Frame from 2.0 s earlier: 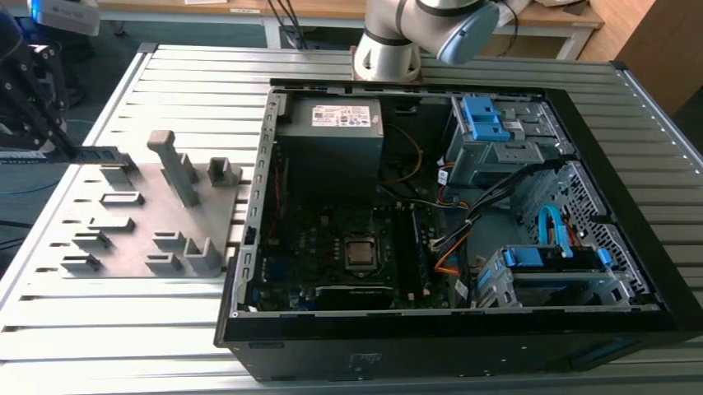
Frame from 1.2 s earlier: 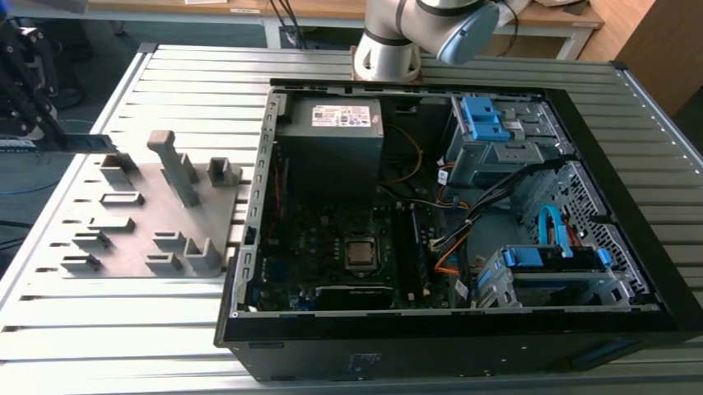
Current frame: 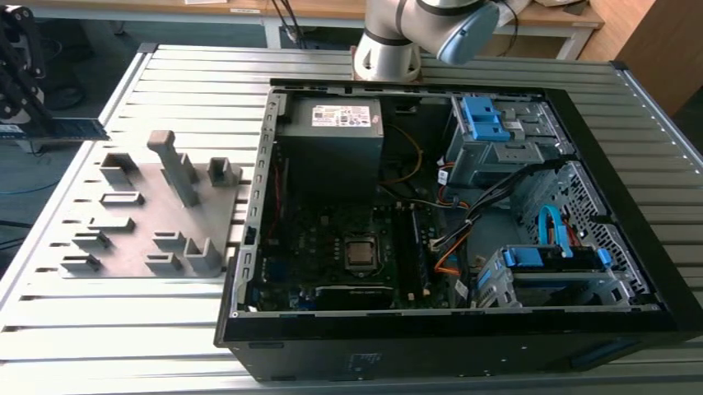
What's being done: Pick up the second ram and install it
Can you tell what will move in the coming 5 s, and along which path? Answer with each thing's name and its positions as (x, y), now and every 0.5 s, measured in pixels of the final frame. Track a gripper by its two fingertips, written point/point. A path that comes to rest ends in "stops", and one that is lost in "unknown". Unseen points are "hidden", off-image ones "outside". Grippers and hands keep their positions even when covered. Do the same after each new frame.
blue RAM stick: (29, 128) (40, 129) (52, 129) (64, 129) (86, 129) (107, 130) (124, 130) (139, 131) (153, 131) (164, 131) (176, 131)
gripper: (46, 129)/(45, 132) (46, 129)/(45, 131) (60, 129)/(58, 132) (83, 130)/(82, 132) (105, 130)/(103, 133) (123, 130)/(122, 133) (138, 131)/(137, 134) (151, 131)/(150, 134) (164, 131)/(163, 134) (177, 132)/(176, 134) (189, 132)/(188, 134)

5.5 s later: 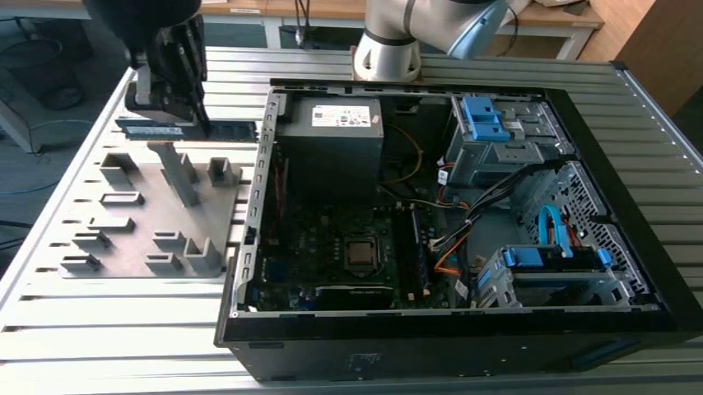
blue RAM stick: (188, 131) (202, 131) (215, 131) (229, 132) (245, 132) (260, 132) (272, 132) (286, 133) (297, 133) (309, 133) (320, 133)
gripper: (202, 132)/(201, 135) (215, 132)/(214, 135) (228, 132)/(227, 135) (242, 133)/(241, 135) (256, 133)/(255, 136) (269, 133)/(269, 136) (282, 133)/(282, 136) (294, 134)/(294, 136) (306, 134)/(305, 137) (317, 134)/(317, 137) (332, 135)/(332, 137)

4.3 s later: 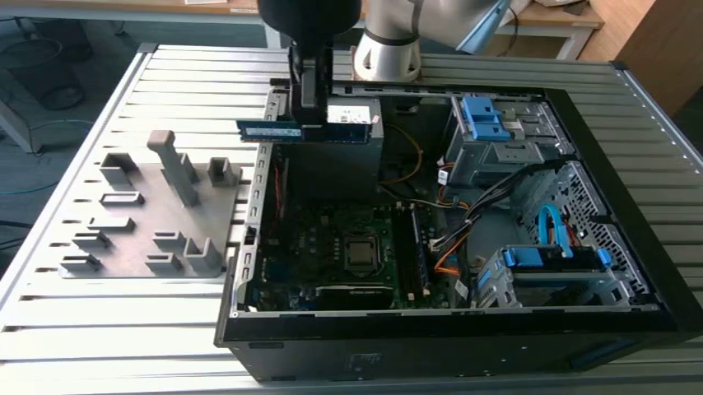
blue RAM stick: (304, 133) (315, 133) (328, 133) (343, 134) (359, 135) (371, 134) (380, 134) (388, 143) (393, 154) (397, 167) (401, 179)
gripper: (313, 134)/(313, 137) (325, 135)/(325, 137) (341, 135)/(341, 138) (354, 135)/(354, 138) (368, 136)/(368, 138) (379, 135)/(379, 138) (388, 134)/(388, 137) (395, 143)/(395, 146) (397, 162)/(398, 164) (401, 179)/(401, 182) (407, 186)/(408, 189)

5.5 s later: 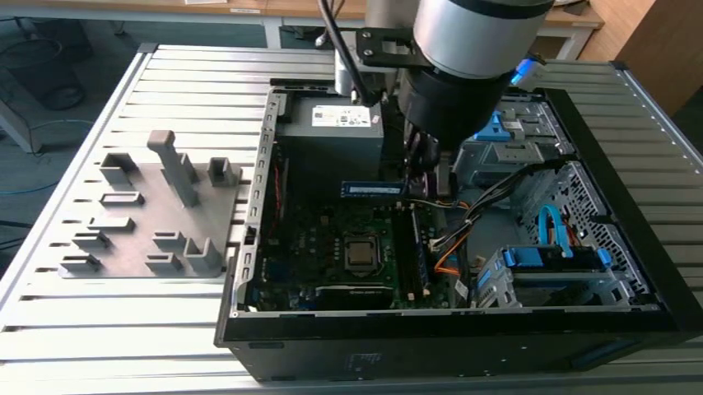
blue RAM stick: (405, 191) (406, 196) (406, 202) (405, 207) (403, 212) (402, 218) (401, 224) (400, 228) stops
gripper: (410, 191)/(410, 194) (411, 196)/(411, 199) (410, 201)/(410, 204) (409, 206)/(409, 209) (407, 211)/(408, 214) (406, 218)/(406, 221) (405, 223)/(405, 226) (404, 229)/(404, 232) stops

